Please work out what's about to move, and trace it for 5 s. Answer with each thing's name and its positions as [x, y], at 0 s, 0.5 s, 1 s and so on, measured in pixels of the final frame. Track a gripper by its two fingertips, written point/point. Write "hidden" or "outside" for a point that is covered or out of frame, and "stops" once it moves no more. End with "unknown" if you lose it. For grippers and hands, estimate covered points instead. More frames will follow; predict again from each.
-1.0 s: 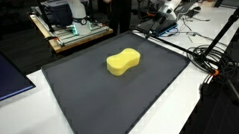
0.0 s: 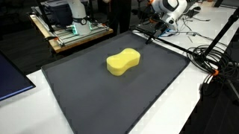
gripper: [149, 43]/[146, 44] [146, 45]/[146, 44] [139, 41]/[142, 39] [128, 39]/[135, 36] [114, 38]/[125, 36] [116, 39]/[128, 36] [118, 42]/[131, 38] [114, 46]/[127, 41] [109, 47]/[121, 42] [107, 45]/[118, 39] [103, 45]/[114, 38]

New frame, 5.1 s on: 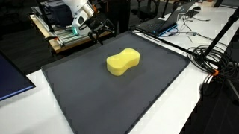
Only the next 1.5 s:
gripper: [103, 45]/[114, 38] [105, 39]/[118, 32] [109, 32]/[123, 26] [114, 22]/[127, 18]

